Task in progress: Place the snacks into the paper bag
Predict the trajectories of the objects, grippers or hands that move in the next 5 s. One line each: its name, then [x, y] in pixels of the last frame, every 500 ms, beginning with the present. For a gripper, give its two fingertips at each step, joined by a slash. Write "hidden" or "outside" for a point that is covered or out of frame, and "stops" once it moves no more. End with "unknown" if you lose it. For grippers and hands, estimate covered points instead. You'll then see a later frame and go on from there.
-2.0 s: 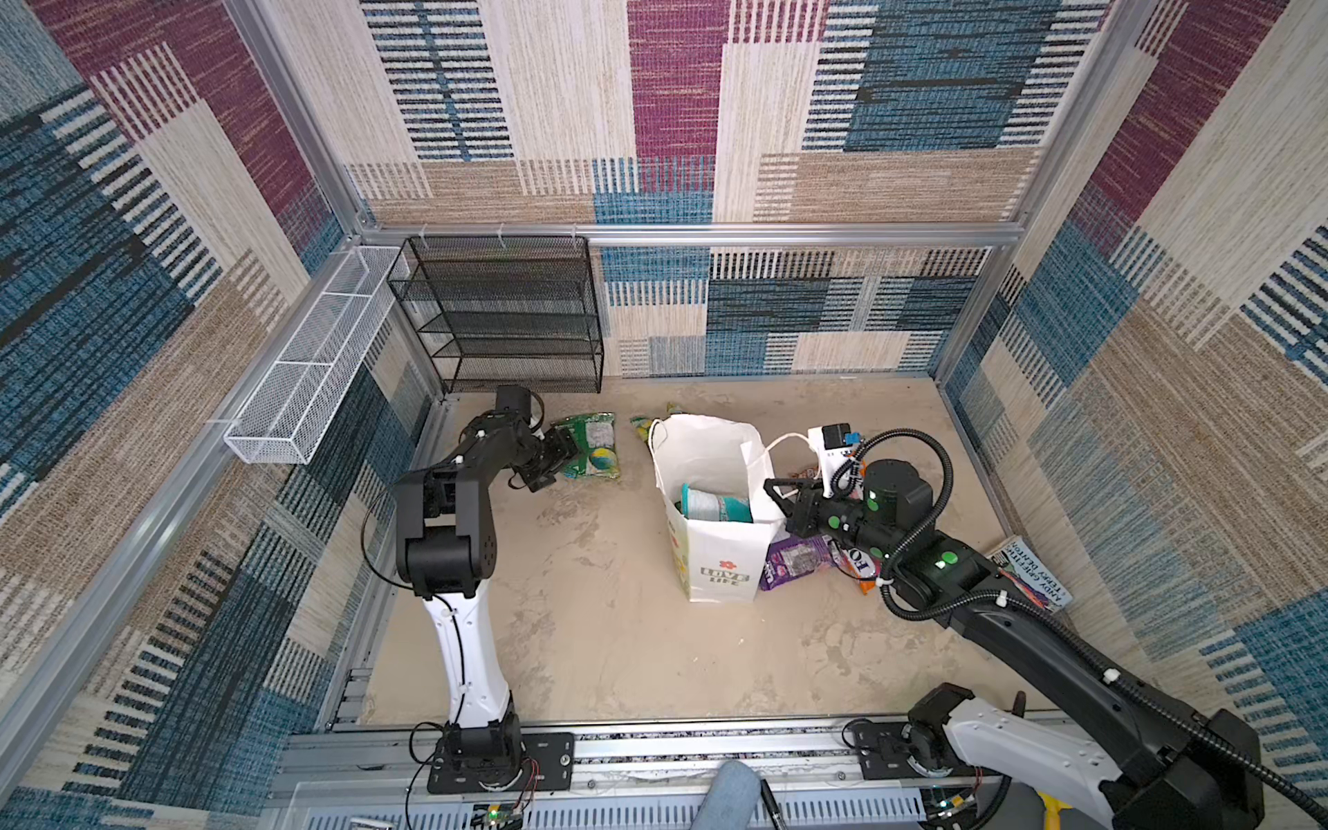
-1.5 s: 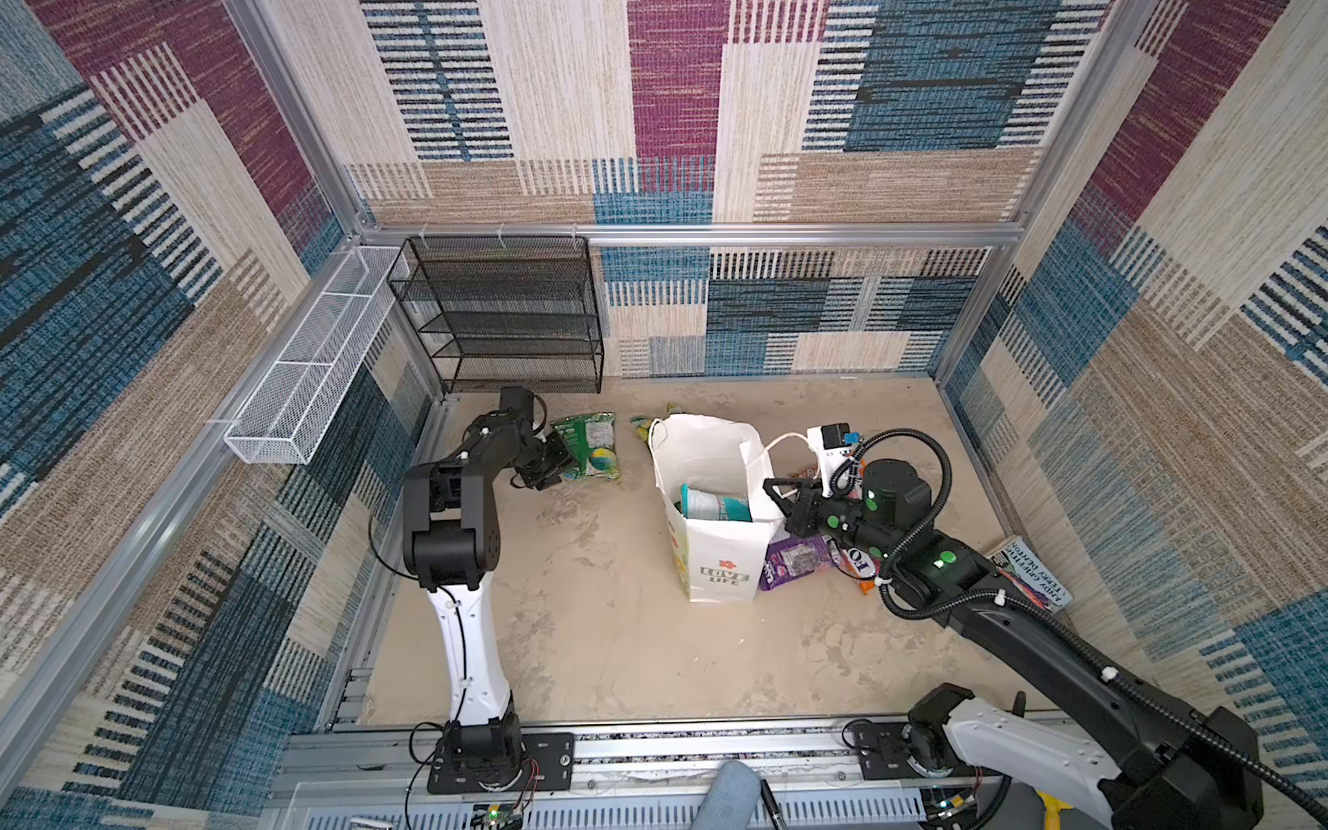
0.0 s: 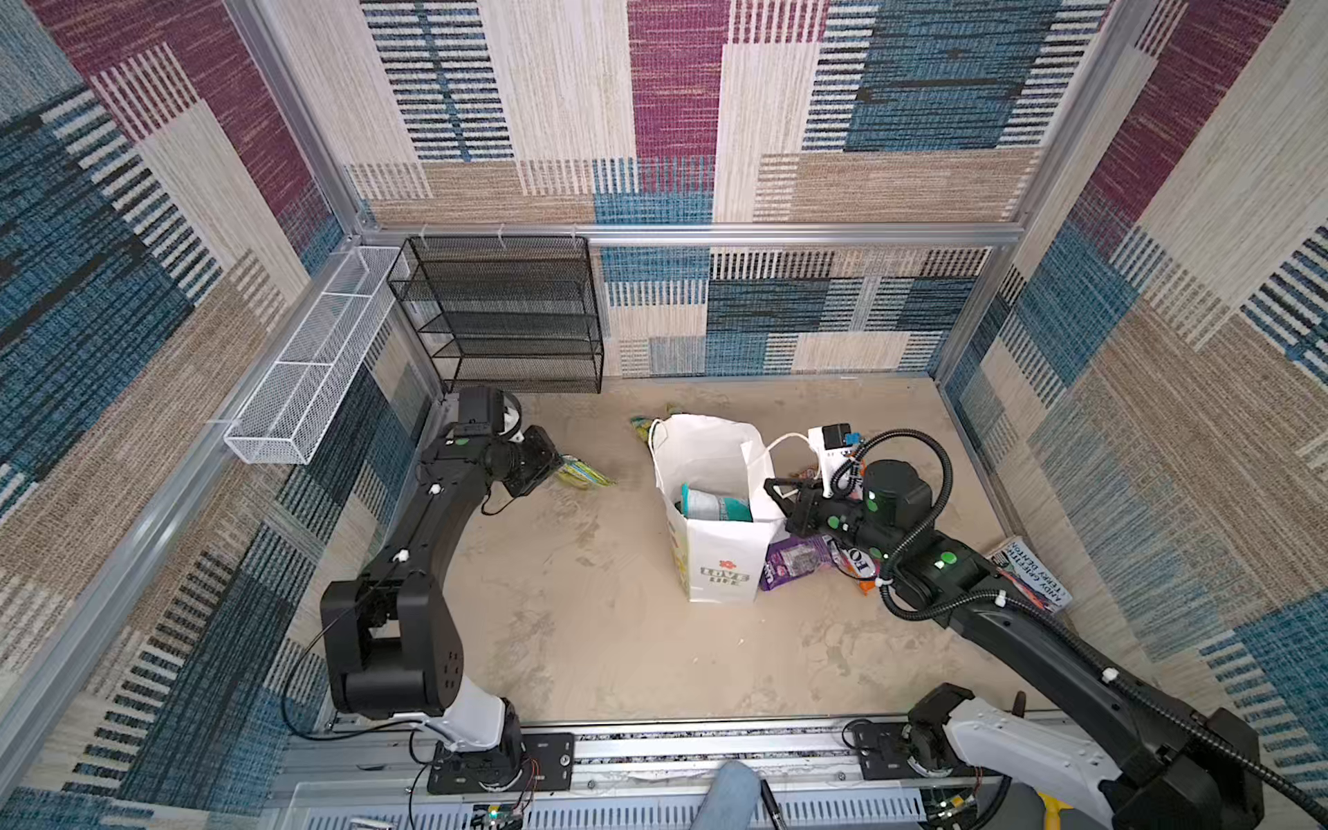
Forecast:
green and yellow candy packet: [577, 473] [563, 529] [567, 544] [567, 544] [567, 544] [567, 544] [572, 533] [571, 457] [659, 433] [755, 432] [750, 470]
robot's left gripper: [562, 461]/[563, 461] [546, 445]/[546, 445] [524, 543]/[572, 508] [535, 573]/[582, 545] [534, 579]/[581, 554] [544, 578]/[578, 557] [564, 561]/[573, 554] [560, 491]/[570, 482] [649, 412]/[661, 408] [722, 454]/[737, 456] [715, 480]/[729, 482]

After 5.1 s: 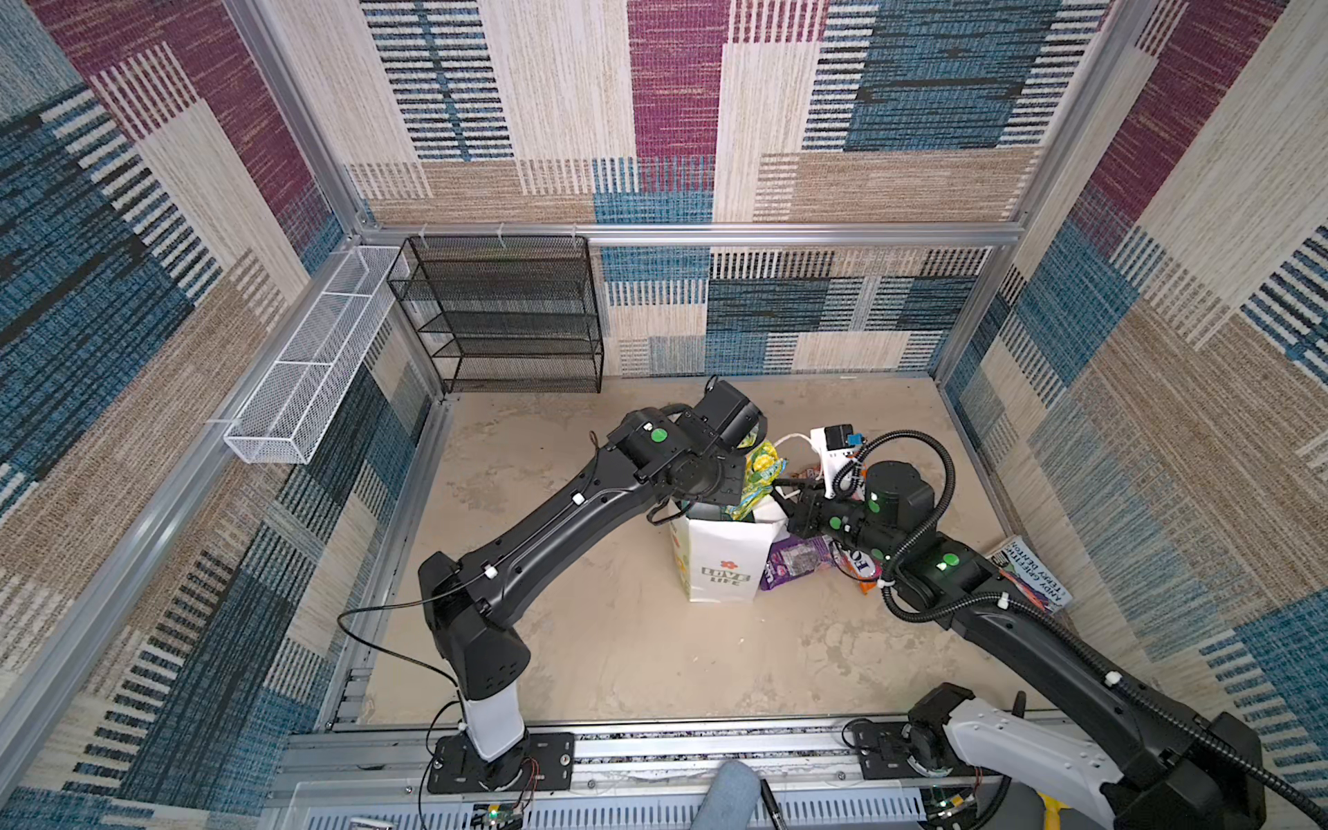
green and yellow candy packet: [749, 477] [741, 490] [740, 494] [737, 505] [725, 522] [721, 529] [716, 535] [673, 508] [627, 498] stops
white paper bag: [716, 506] [716, 506] [718, 507] [723, 511] [725, 516] [726, 521] [728, 527] [683, 504] [635, 498] stops
robot's left gripper: [712, 482]/[726, 484] [699, 485]/[712, 488] [695, 491]/[709, 494] [694, 500]/[728, 509] [648, 495]/[716, 506] [612, 519]/[677, 514] [664, 511]/[667, 510] [629, 463]/[630, 463] [575, 467]/[576, 467] stops
robot's right gripper: [766, 485]/[767, 485] [767, 485]/[767, 485] [766, 483]/[767, 483] [771, 478]/[772, 478] [774, 479]/[775, 479] [776, 481]/[777, 481] [772, 479]/[773, 479] [727, 464]/[728, 464] [661, 463]/[669, 462] [644, 440]/[687, 431] [756, 406]/[803, 413]

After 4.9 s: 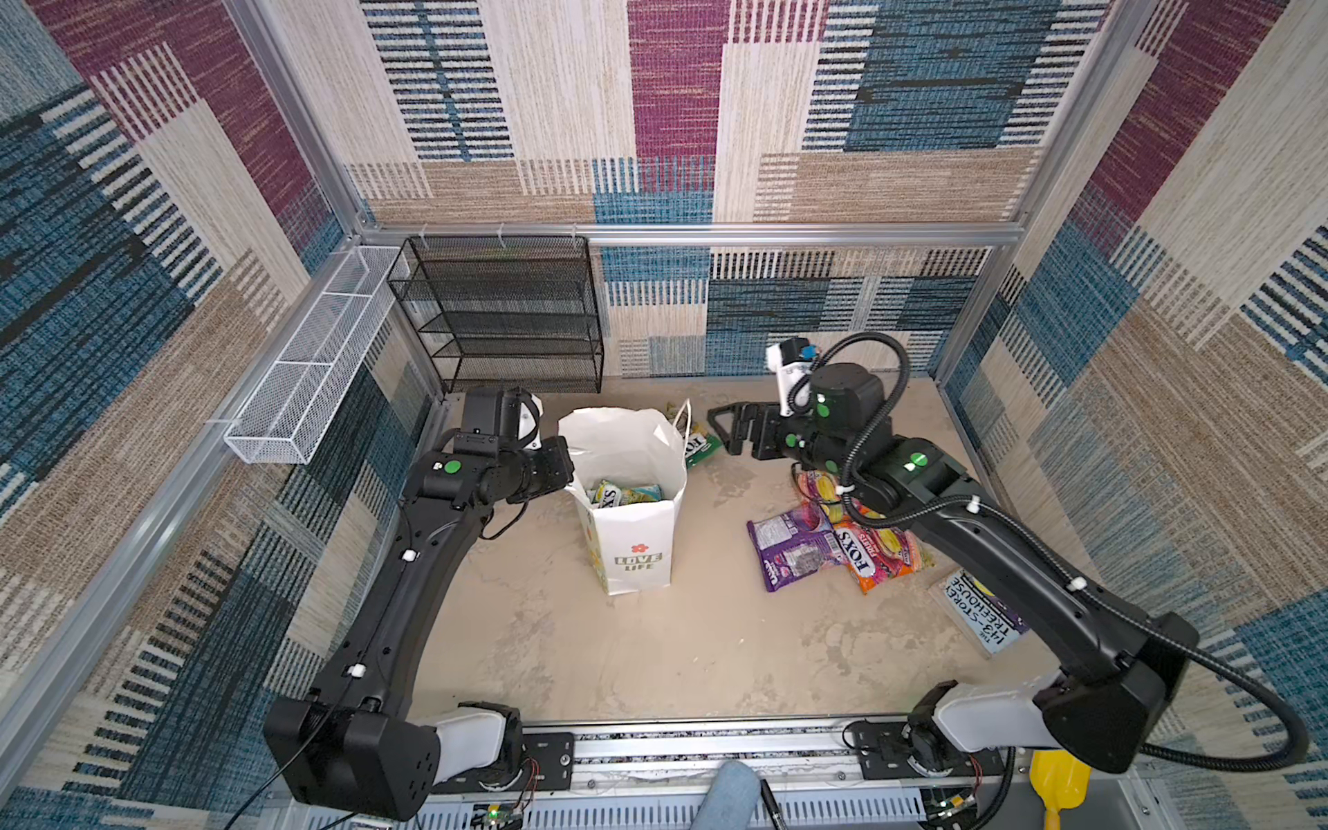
purple snack packet: [793, 548] [793, 548] [789, 548] [786, 548] [787, 538] [803, 473] [775, 381] [661, 388] [626, 444] [633, 469] [639, 483]
robot's right gripper: [711, 413]/[759, 413] [809, 496]/[851, 519] [791, 520]/[827, 537] [802, 529]/[821, 537] [807, 525]/[808, 526] [822, 451]/[824, 452] [796, 356]/[798, 357] [679, 363]/[681, 363] [638, 420]/[640, 420] [640, 454]/[643, 454] [620, 451]/[642, 448]

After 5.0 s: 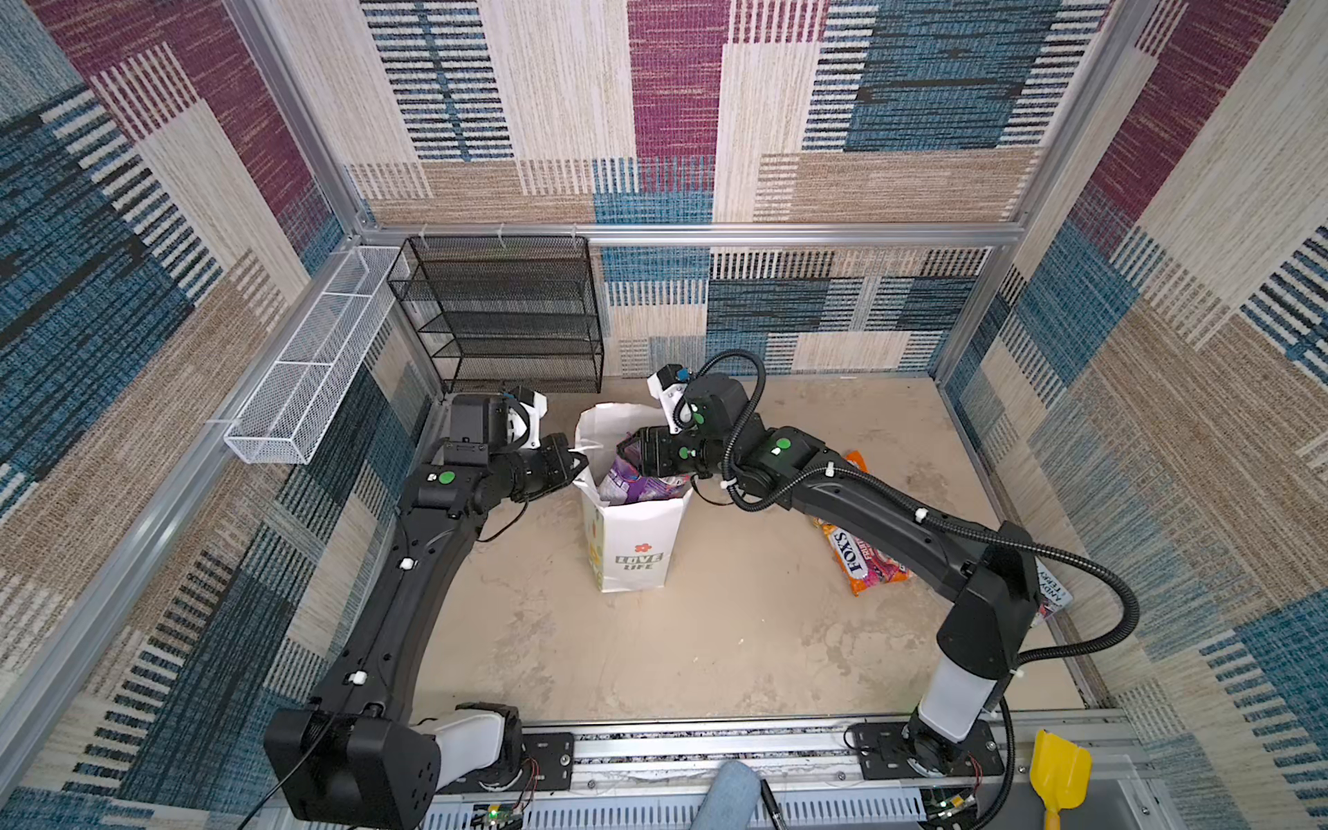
orange Fox's candy packet: [871, 552] [871, 552] [871, 552] [871, 552] [871, 552] [867, 547] [855, 536] [838, 526] [836, 527] [826, 527] [815, 527]
orange Fox's candy packet: [834, 490] [834, 490] [834, 490] [834, 490] [834, 490] [831, 486] [820, 478] [803, 469] stops
robot's right gripper: [619, 448]/[644, 445] [669, 402]/[721, 395] [766, 442]/[817, 449] [828, 498]/[872, 522] [867, 528]/[899, 564] [880, 538]/[908, 576] [873, 533]/[888, 553] [869, 544]/[870, 544] [873, 507]/[886, 523] [857, 506]/[894, 540] [827, 510]/[865, 537]

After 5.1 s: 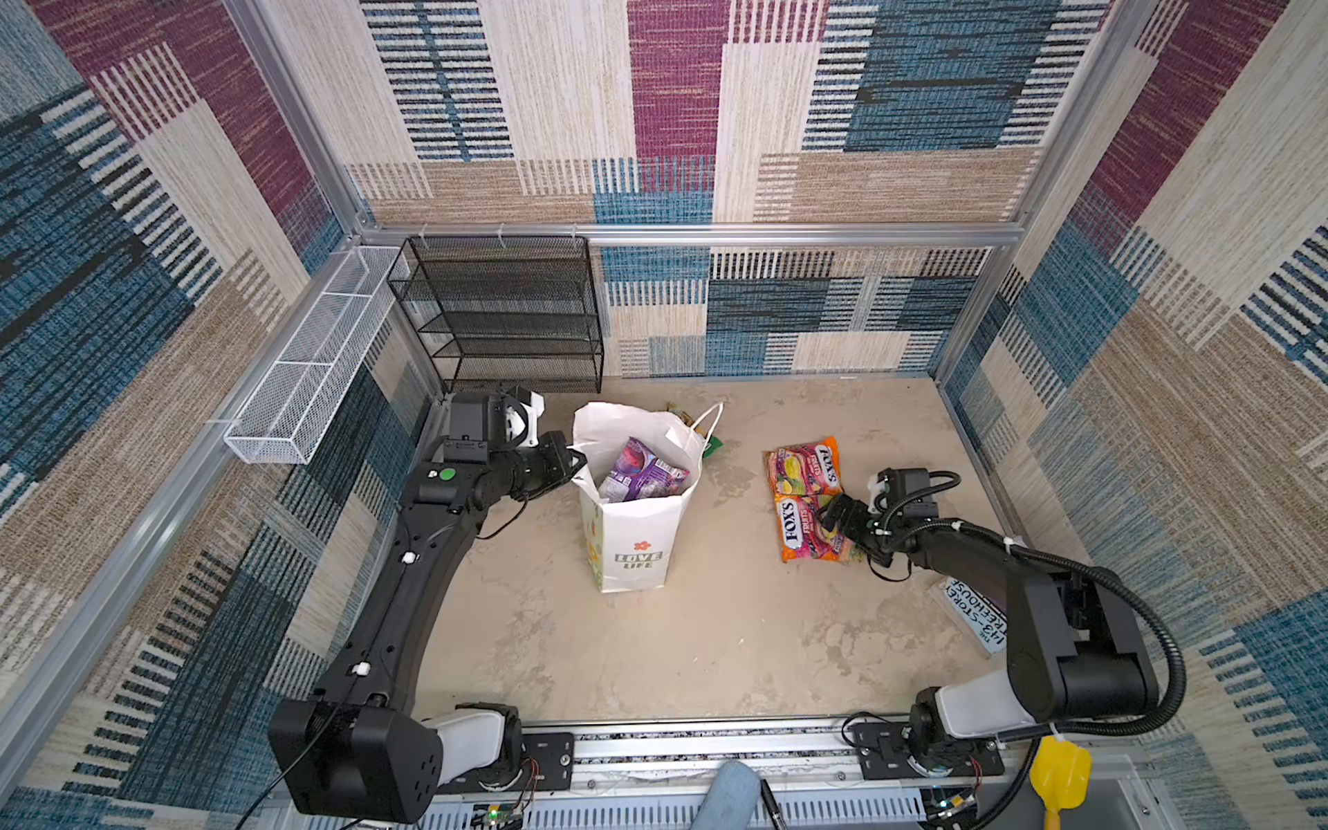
orange Fox's candy packet: [813, 527] [804, 527] [805, 523] [815, 511] [806, 428] [718, 400] [645, 426] [626, 457] [624, 465] stops
robot's right gripper: [818, 515]/[856, 541] [815, 525]/[838, 540] [824, 533]/[825, 534] [835, 494]/[837, 496] [838, 413]/[839, 415] [722, 368]/[724, 368] [661, 403]/[663, 403] [627, 442]/[630, 442] [622, 453]/[641, 453] [622, 422]/[664, 419] [780, 378]/[825, 391]

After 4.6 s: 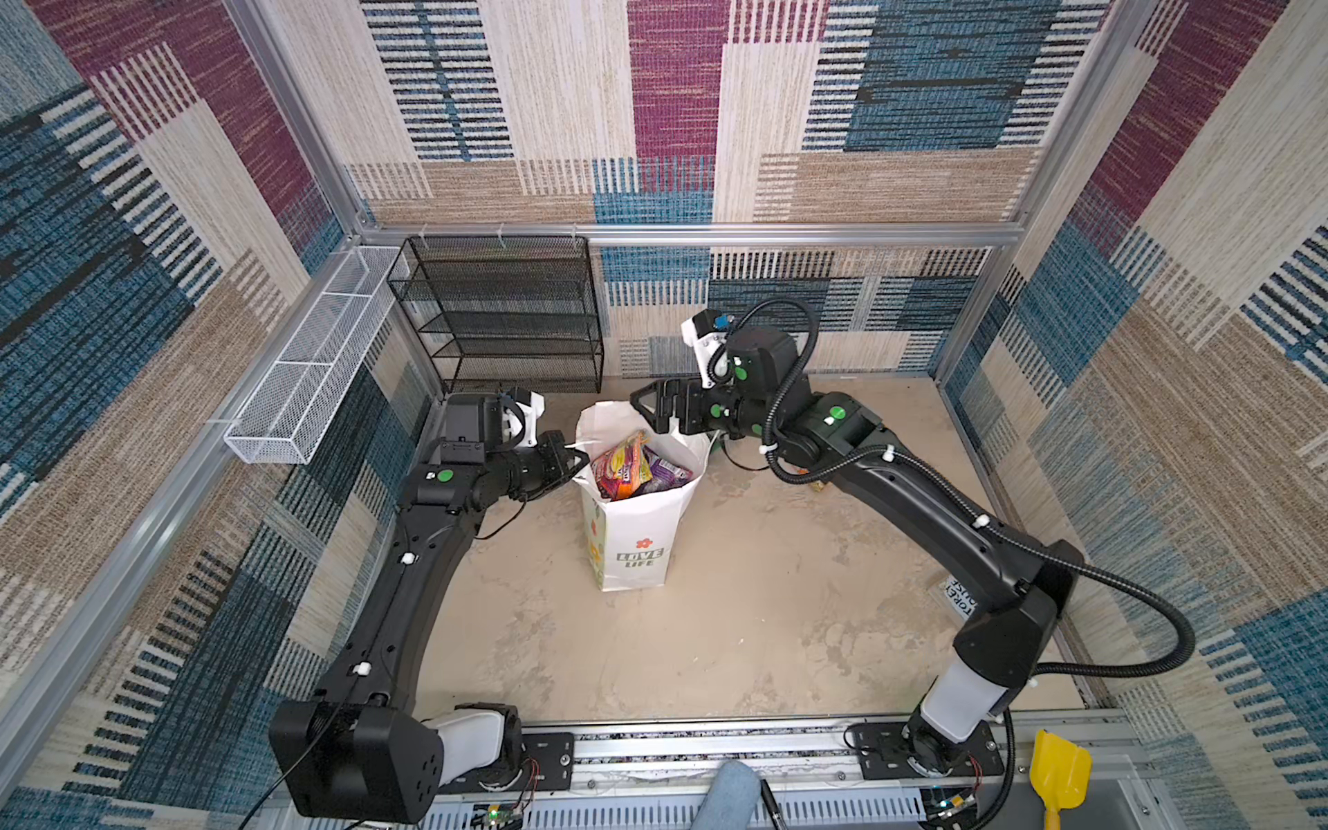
orange Fox's candy packet: [826, 456] [826, 456] [826, 456] [814, 458] [791, 462] [772, 467] [770, 469] [770, 474] [793, 463] [807, 419] [752, 372]
robot's right gripper: [635, 396]/[683, 392] [814, 388]/[855, 408] [846, 419]/[875, 450] [838, 413]/[861, 441] [793, 436]/[814, 463] [789, 442]/[810, 462] [795, 450]/[805, 458] [799, 463]/[800, 463] [807, 440]/[807, 440] [814, 398]/[814, 399] [779, 329]/[779, 329]

